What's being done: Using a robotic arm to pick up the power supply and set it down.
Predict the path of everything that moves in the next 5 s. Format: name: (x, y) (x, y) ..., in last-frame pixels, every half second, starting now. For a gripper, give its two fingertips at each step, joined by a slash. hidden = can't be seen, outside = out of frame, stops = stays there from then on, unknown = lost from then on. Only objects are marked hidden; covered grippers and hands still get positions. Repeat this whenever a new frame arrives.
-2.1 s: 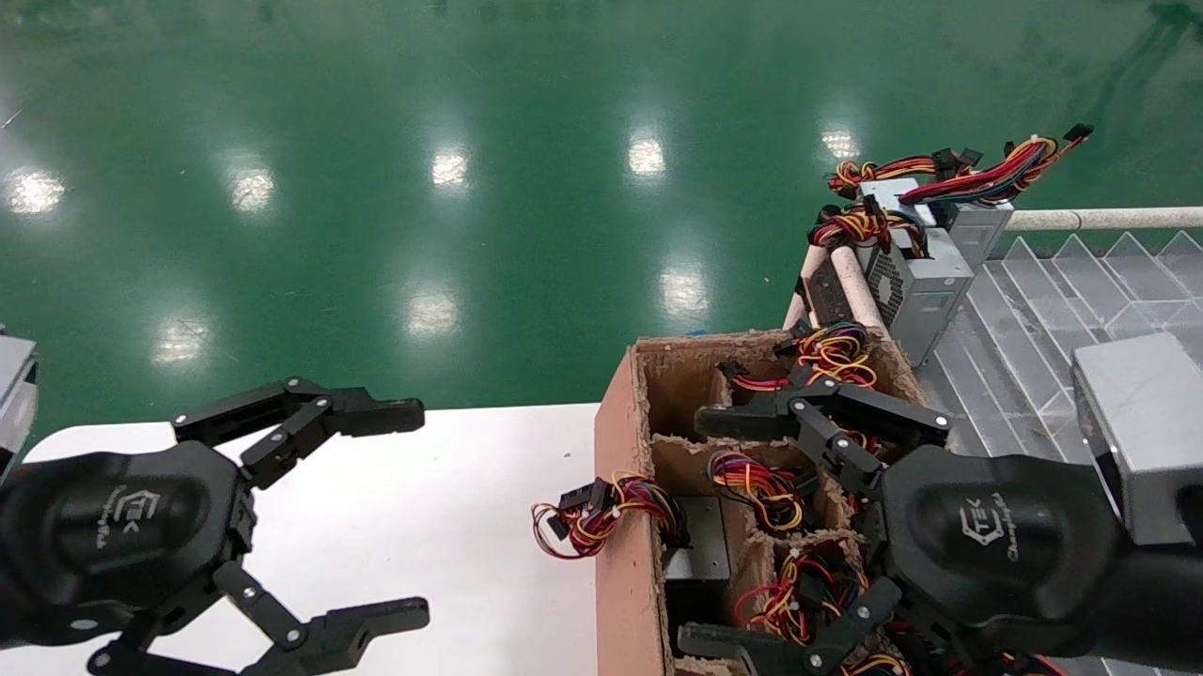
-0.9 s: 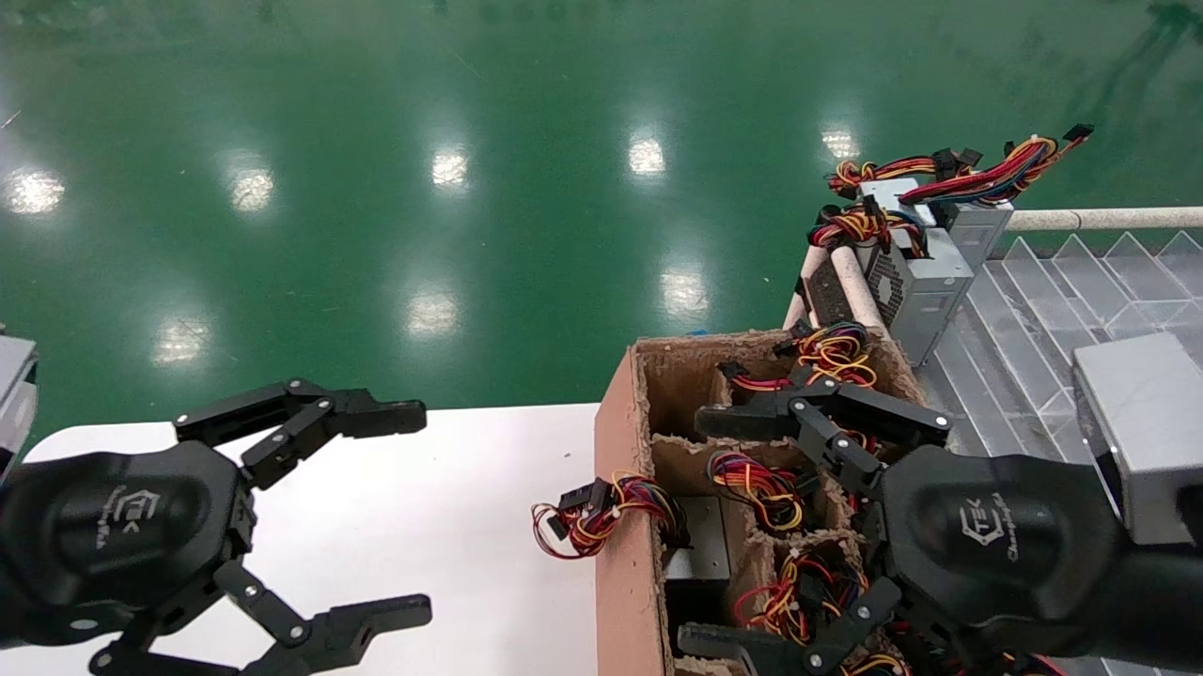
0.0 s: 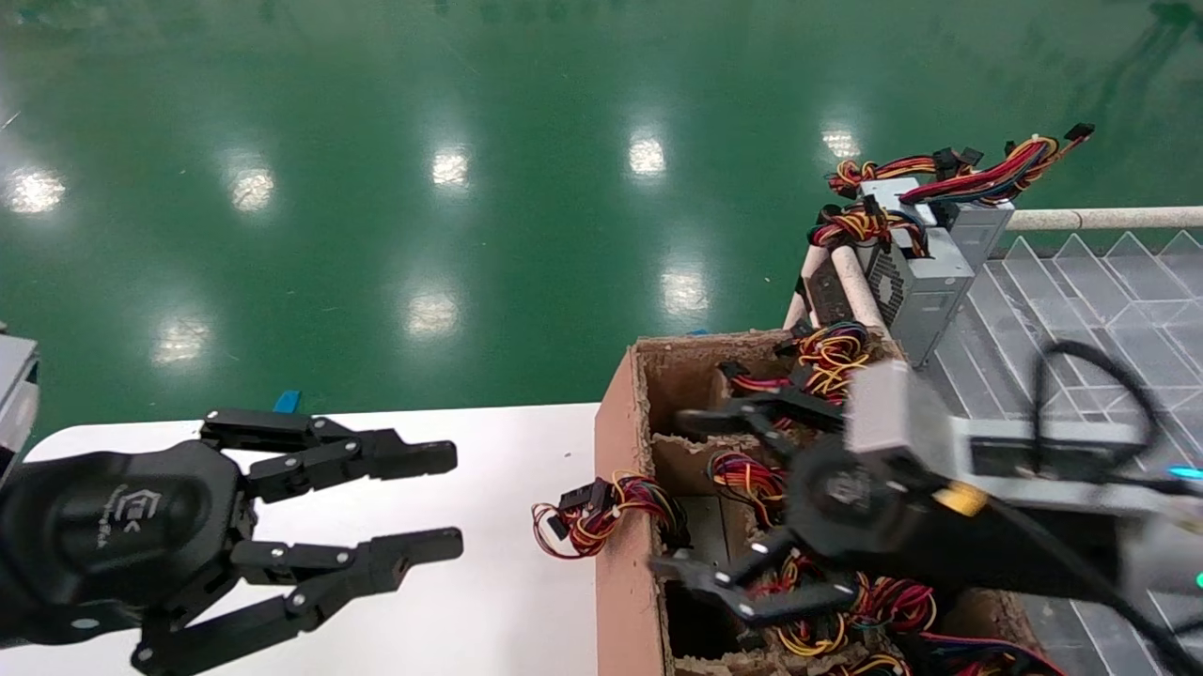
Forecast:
grey power supply with coloured cables: (692, 545) (692, 545) (692, 545) (695, 545) (696, 543) (694, 523) (728, 458) (844, 401) (960, 344) (1029, 319) (1030, 335)
robot's left gripper: (411, 500)/(413, 412) (420, 466)/(421, 440) stops
robot's right gripper: (653, 538)/(676, 422) (592, 532)/(610, 434) (605, 534)/(613, 459) (611, 515)/(614, 480) (615, 500)/(616, 487) (605, 444)/(606, 433) (679, 222)/(682, 210) outside outside (1143, 87)/(1150, 80) (1163, 120)/(1171, 115)

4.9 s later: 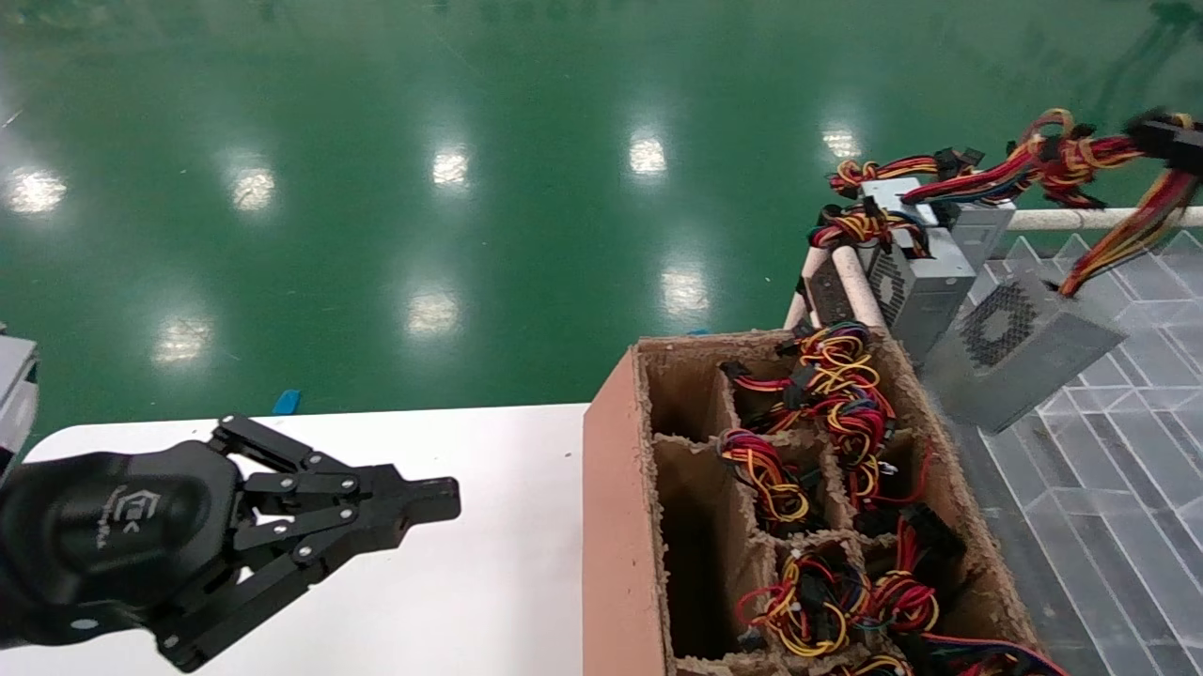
grey power supply with coloured cables: (1026, 338) (1045, 321) (994, 327) (1049, 306) (1040, 301) (998, 281) stops
robot's left gripper: (421, 457)/(422, 449) (421, 457)/(422, 449) (421, 457)/(422, 449) (421, 457)/(422, 449) (421, 457)/(422, 449) (421, 457)/(422, 449) (421, 457)/(422, 449) (421, 457)/(422, 449) (421, 457)/(422, 449) (421, 459)/(421, 446) (417, 483)/(417, 425)
robot's right gripper: (1162, 114)/(1170, 109) (1148, 120)/(1155, 116) (1134, 110)/(1142, 105) (1155, 103)/(1163, 98) (1109, 106)/(1117, 102) (1016, 109)/(1023, 106) (1000, 129)/(1007, 125) (1004, 90)/(1026, 81) (971, 57)/(1022, 33) (885, 113)/(944, 68) (809, 218)/(855, 147)

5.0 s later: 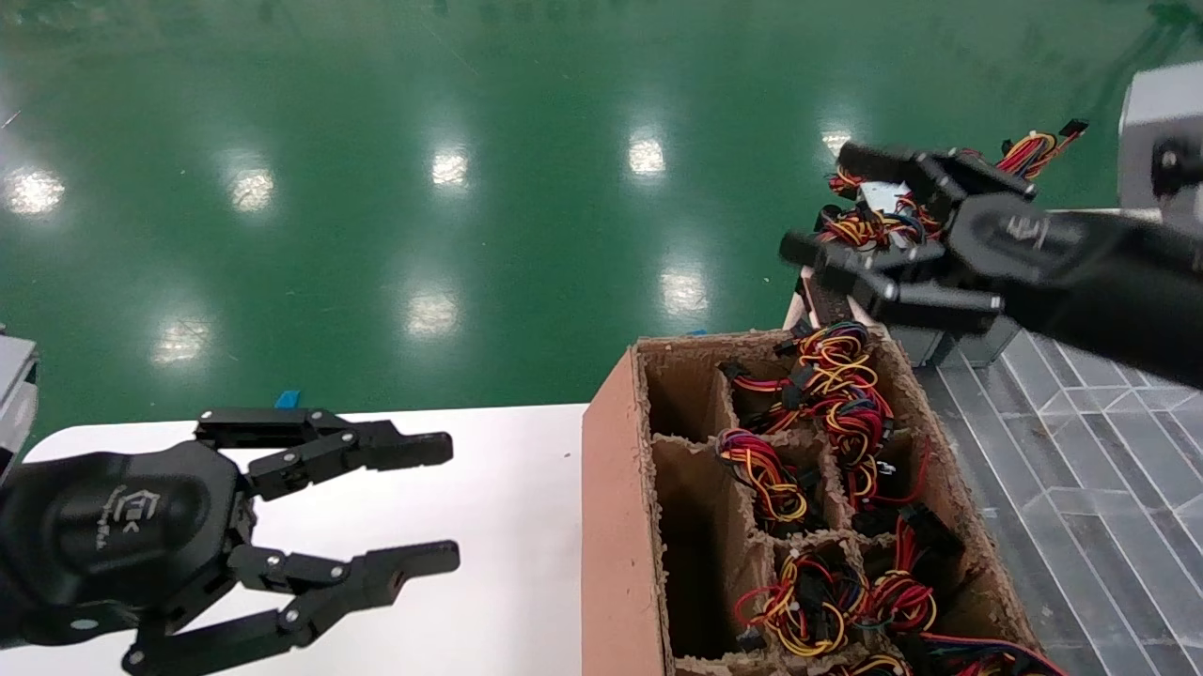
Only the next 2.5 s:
robot's left gripper: (417, 483)/(417, 425) (400, 523)/(403, 395) (383, 545)/(390, 381) stops
robot's right gripper: (809, 218)/(855, 147) (740, 419)/(765, 297) (707, 648)/(712, 455) (709, 625)/(716, 440) (711, 611)/(718, 431) (710, 608)/(718, 429)

